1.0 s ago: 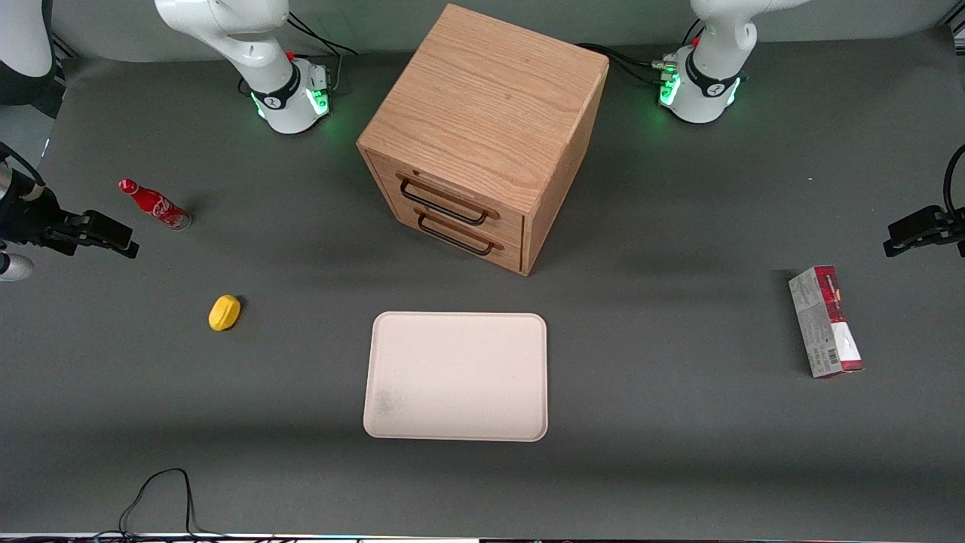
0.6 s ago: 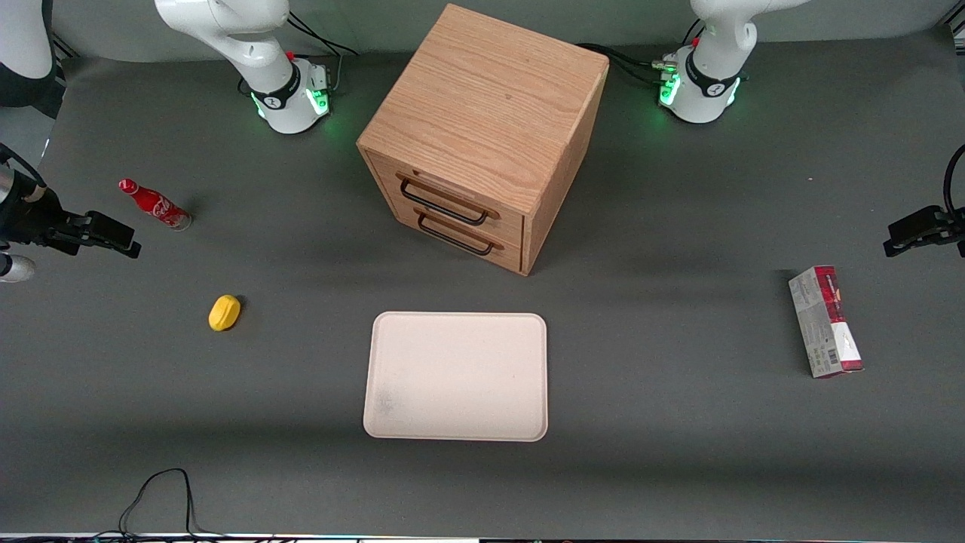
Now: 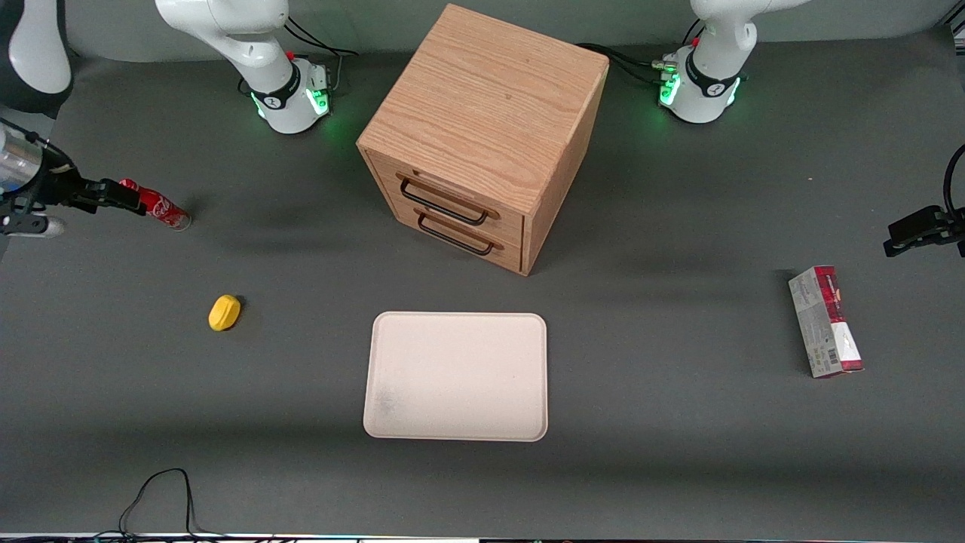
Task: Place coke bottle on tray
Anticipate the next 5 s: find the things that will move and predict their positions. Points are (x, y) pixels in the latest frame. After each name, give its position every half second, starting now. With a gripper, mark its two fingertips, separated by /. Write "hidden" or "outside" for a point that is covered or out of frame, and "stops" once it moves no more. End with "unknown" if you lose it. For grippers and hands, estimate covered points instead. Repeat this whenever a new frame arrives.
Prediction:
red coke bottle: (157, 205) (157, 205) (157, 205) (157, 205) (159, 206) (148, 220) (129, 242) (147, 273) (254, 338) (317, 373) (374, 404)
gripper: (98, 209)/(143, 211) (111, 203)/(149, 200) (113, 196)/(150, 193) (119, 193)/(154, 189) (133, 193)/(146, 192) (120, 199)/(133, 199) (94, 228)/(109, 227) (98, 258)/(118, 258) (214, 322)/(233, 321) (326, 382)/(343, 382) (359, 397)/(375, 397)

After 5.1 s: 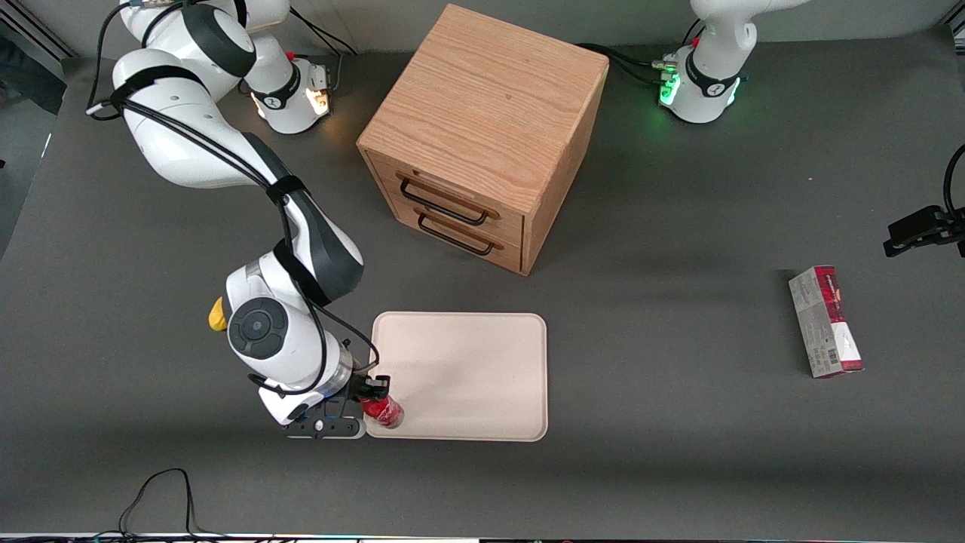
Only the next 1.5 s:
gripper: (360, 397)/(377, 397) (338, 400)/(385, 403) (258, 366)/(312, 366) (138, 293)/(192, 295)

